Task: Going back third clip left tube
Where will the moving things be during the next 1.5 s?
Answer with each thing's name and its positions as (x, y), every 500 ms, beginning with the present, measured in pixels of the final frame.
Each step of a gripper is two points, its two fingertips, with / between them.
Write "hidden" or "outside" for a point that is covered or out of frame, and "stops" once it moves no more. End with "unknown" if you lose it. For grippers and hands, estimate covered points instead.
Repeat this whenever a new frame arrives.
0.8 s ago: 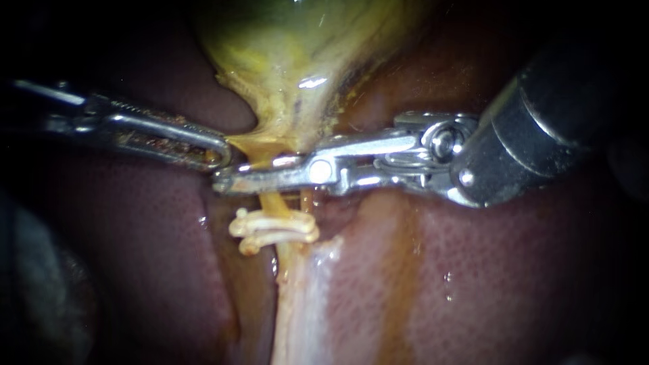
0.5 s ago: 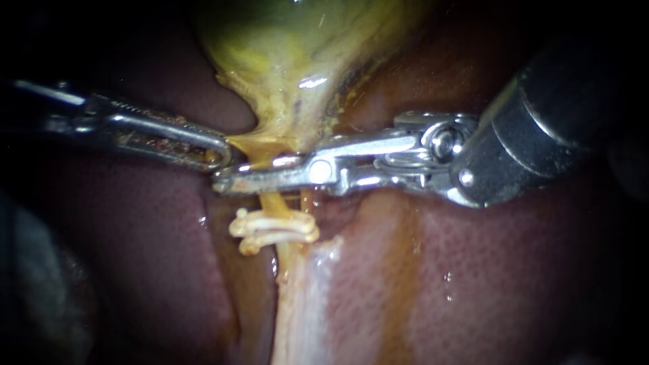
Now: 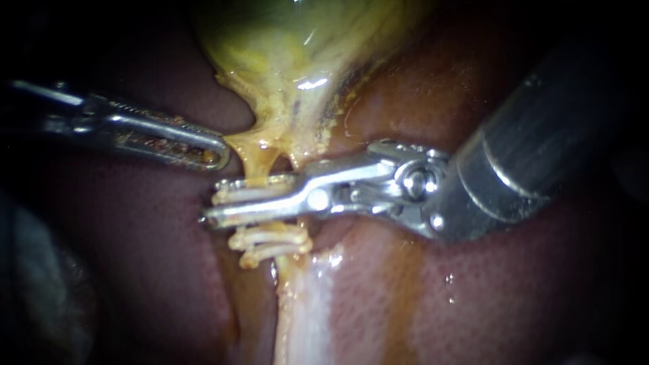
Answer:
right gripper: (216, 187)/(201, 219) (274, 184)/(267, 231) (333, 181)/(334, 242) (379, 178)/(387, 251)

